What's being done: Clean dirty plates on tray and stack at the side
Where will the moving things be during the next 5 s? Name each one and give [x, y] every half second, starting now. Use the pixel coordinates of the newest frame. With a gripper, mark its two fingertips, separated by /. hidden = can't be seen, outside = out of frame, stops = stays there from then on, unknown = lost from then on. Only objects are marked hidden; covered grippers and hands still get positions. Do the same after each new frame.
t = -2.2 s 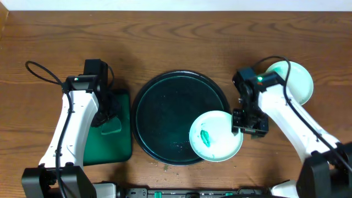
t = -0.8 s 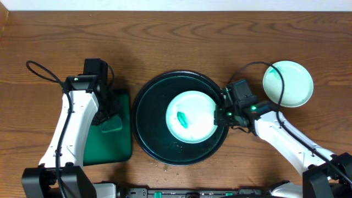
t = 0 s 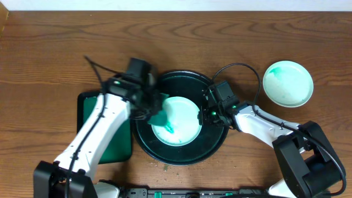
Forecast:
green sponge: [158, 110] [170, 125] [188, 122] [179, 119] [171, 117] [162, 114] [174, 109] [178, 107] [171, 107] [162, 108] [164, 118]
robot's left gripper: [158, 110]/[159, 109] [167, 124]/[168, 124] [192, 121]/[193, 121] [172, 122]/[172, 122] [157, 120]/[158, 120] [164, 114]/[164, 114] [175, 112]/[176, 112] [179, 107]/[180, 107] [165, 101]/[165, 102] [159, 109]/[159, 109] [162, 121]/[162, 121]

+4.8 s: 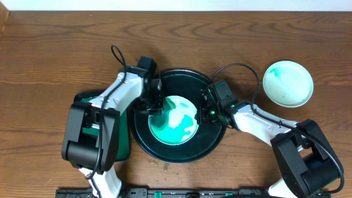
pale green plate with smear: [174, 120] [178, 127] [178, 127] [180, 123] [183, 119] [187, 108] [194, 86] [192, 85] [190, 92] [187, 98] [188, 99]
green sponge: [162, 113] [167, 127] [185, 129] [162, 127] [138, 125] [119, 125] [107, 127] stops
robot's left gripper: [158, 115]/[159, 115] [169, 128]/[170, 128] [187, 128]/[188, 128] [165, 118]/[166, 118] [139, 121]/[140, 121] [108, 123]/[109, 122] [102, 124]/[103, 123] stops
robot's right gripper: [196, 117]/[196, 117] [197, 117]/[197, 117] [197, 117]/[197, 117] [197, 118]/[197, 118] [202, 122]/[202, 122] [212, 96]/[212, 96] [206, 81]/[206, 81] [194, 78]/[194, 78] [194, 76]/[194, 76] [186, 81]/[186, 81] [200, 93]/[200, 93]

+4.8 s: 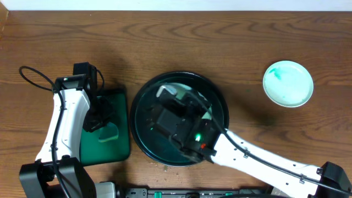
pale green plate with smear: [186, 102] [190, 95] [194, 87] [194, 87] [193, 89] [185, 89] [190, 86] [257, 71] [284, 73] [286, 82] [288, 83]
robot's right gripper: [194, 91]/[194, 91] [202, 86]/[202, 86] [206, 75]/[206, 75] [177, 81]/[177, 81] [180, 80]/[180, 80] [179, 79]/[179, 79] [212, 74]/[212, 74] [289, 69]/[289, 69] [308, 93]/[308, 93] [301, 90]/[305, 94] [291, 78]/[300, 84]

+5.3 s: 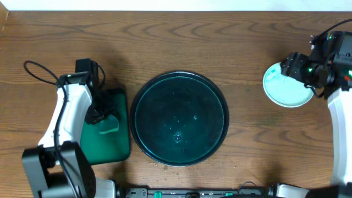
robot's left gripper: [104, 117]/[105, 116] [99, 124]/[111, 116] [96, 113]/[110, 105] [77, 115]/[95, 108] [74, 144]/[94, 139] [70, 145]/[98, 139] [70, 145]/[99, 139] [70, 145]/[99, 139] [70, 145]/[99, 139] [70, 143]/[99, 137] [78, 118]/[104, 117]
robot's right gripper: [281, 64]/[300, 71] [283, 72]/[304, 79] [278, 64]/[312, 66] [303, 82]/outside [306, 112]/outside [298, 127]/[347, 121] [294, 133]/[341, 128] stops

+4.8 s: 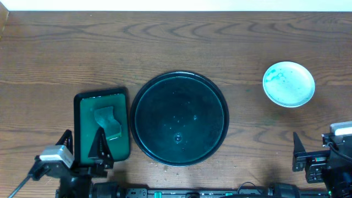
robot's left gripper: [71, 129]/[101, 126] [87, 107]/[109, 105] [97, 105]/[117, 104] [105, 114]/[124, 111] stops
robot's right gripper: [295, 133]/[342, 128] [295, 133]/[342, 128] [295, 133]/[342, 128] [295, 133]/[342, 128] [295, 133]/[342, 128] [295, 133]/[342, 128] [295, 133]/[342, 128] [295, 133]/[342, 128] [271, 111]/[309, 101] [250, 110]/[280, 103] [248, 114]/[275, 107]

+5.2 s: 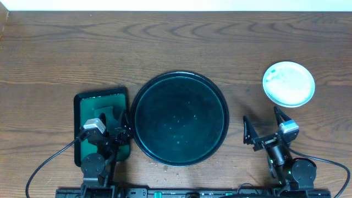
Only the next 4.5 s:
robot's right gripper: [244, 116]/[272, 108] [246, 117]/[275, 110] [250, 115]/[279, 111] stops

